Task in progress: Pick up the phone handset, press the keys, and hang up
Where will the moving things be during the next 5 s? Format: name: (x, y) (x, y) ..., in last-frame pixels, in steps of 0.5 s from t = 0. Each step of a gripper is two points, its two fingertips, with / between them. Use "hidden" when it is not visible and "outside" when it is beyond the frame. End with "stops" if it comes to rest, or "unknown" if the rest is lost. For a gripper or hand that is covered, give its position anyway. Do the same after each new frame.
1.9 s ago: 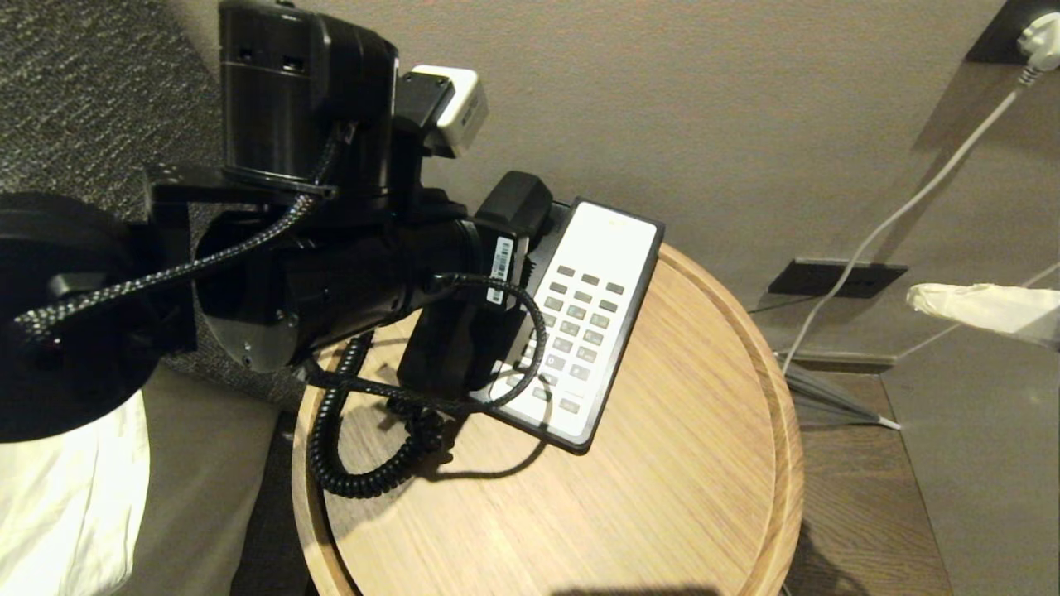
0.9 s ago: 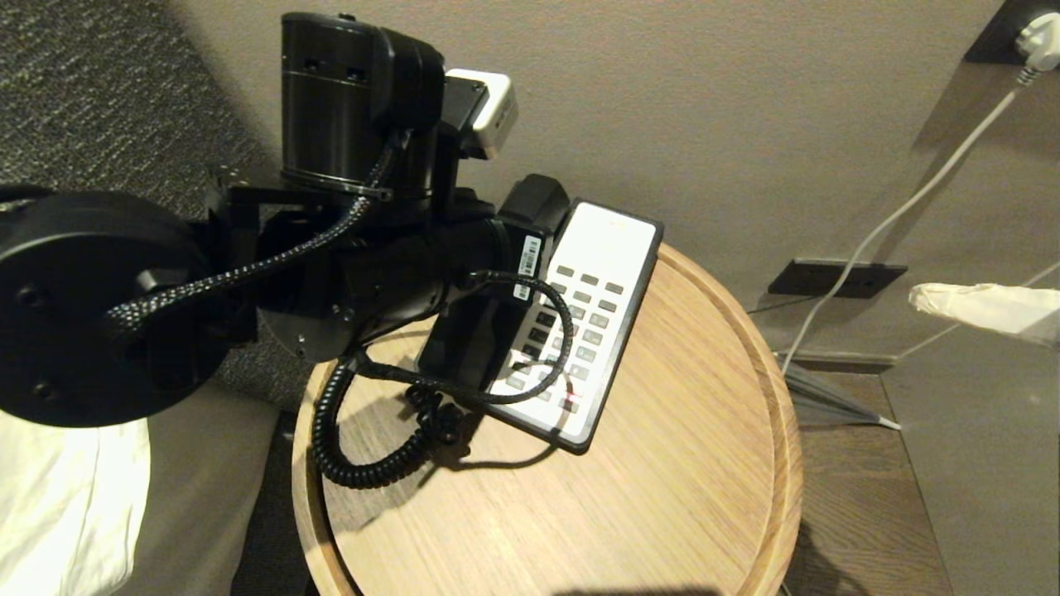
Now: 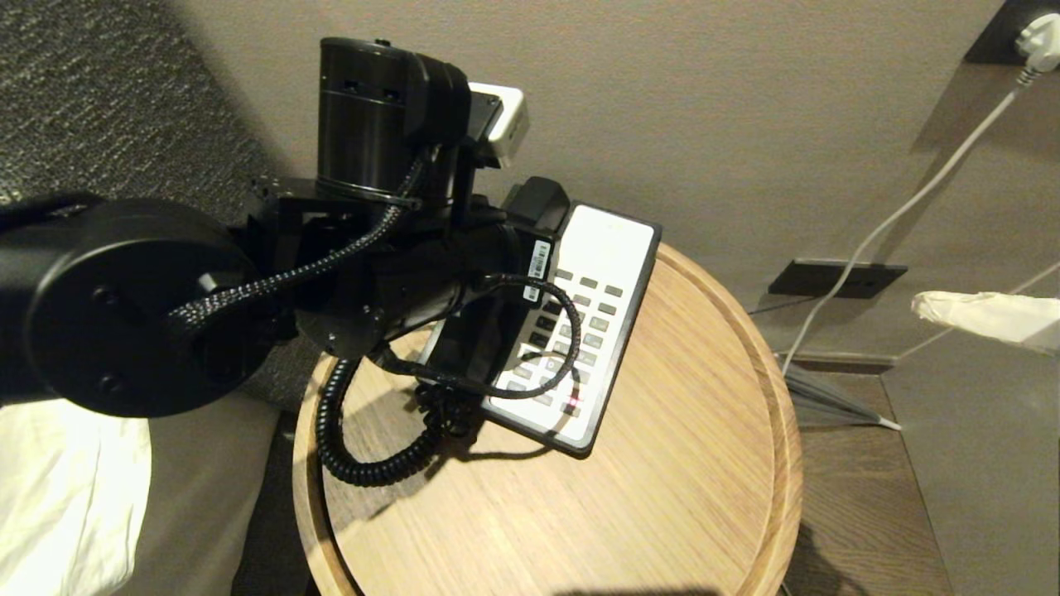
robot's left gripper: (505, 238)/(554, 253) (480, 203)/(565, 224) (387, 162)/(499, 178) (253, 140)/(257, 139) (100, 143)/(104, 143) (70, 137)/(73, 136) (61, 148)/(65, 147) (57, 147)/(60, 147) (57, 147)/(60, 146) (50, 145)/(53, 144) (53, 161)/(56, 160)
robot's right gripper: (914, 307)/(916, 307) (910, 330)/(912, 330) (873, 327)/(875, 327) (707, 338)/(709, 337) (599, 425)/(601, 423) (581, 441)/(583, 440) (557, 411)/(559, 410) (572, 419)/(574, 418) stops

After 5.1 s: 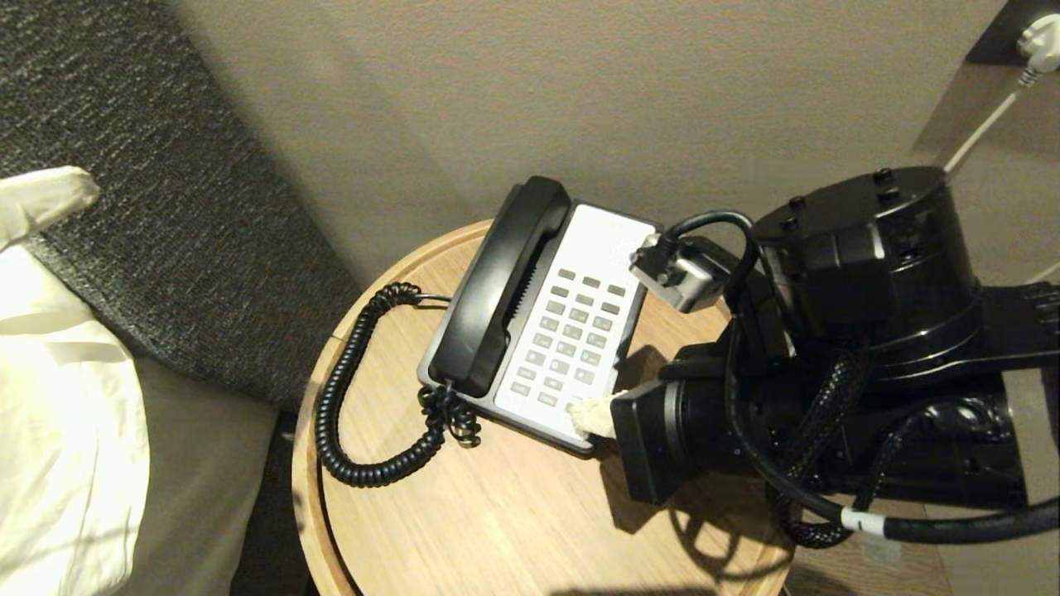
robot's left gripper: (56, 165)/(58, 165) (64, 175)/(67, 174) (55, 172)/(58, 171) (41, 170)/(43, 169) (38, 184)/(40, 183) (41, 197)/(44, 196) (34, 193)/(36, 192) (15, 189)/(17, 188) (20, 213)/(22, 213) outside outside
robot's right gripper: (575, 420)/(577, 418) (583, 411)/(585, 410) (577, 414)/(579, 413) (575, 419)/(577, 418) (575, 421)/(577, 420) (579, 412)/(581, 411) (578, 417)/(580, 416) (576, 419)/(579, 418) (586, 399)/(588, 398) (619, 371)/(622, 370) (668, 343)/(671, 342)

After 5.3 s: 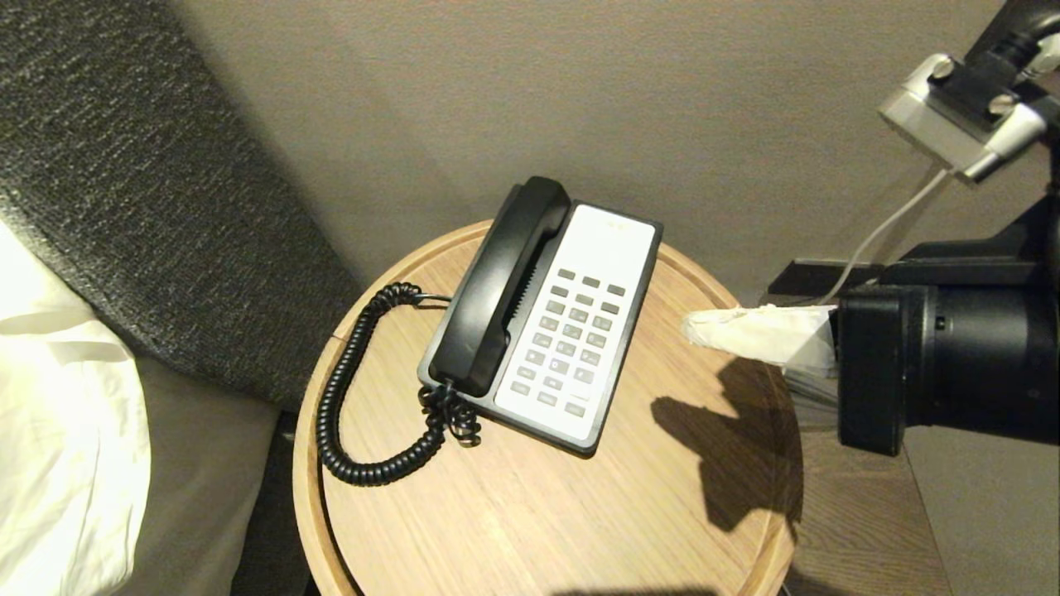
robot's right gripper: (686, 330)/(688, 329) (686, 331)/(688, 331) (685, 336)/(687, 335) (712, 318)/(715, 317) (747, 296)/(749, 296) (861, 293)/(863, 293) outside outside outside stops

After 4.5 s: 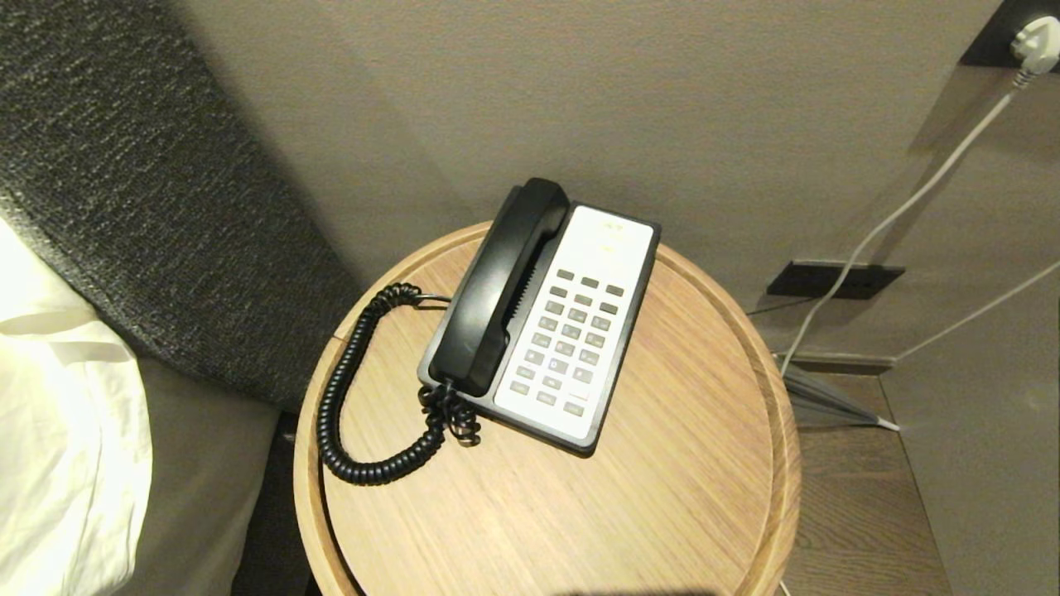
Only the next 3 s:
black phone handset: (495, 285) (499, 287) (503, 298) (508, 313) (510, 326) (514, 340) (515, 346)

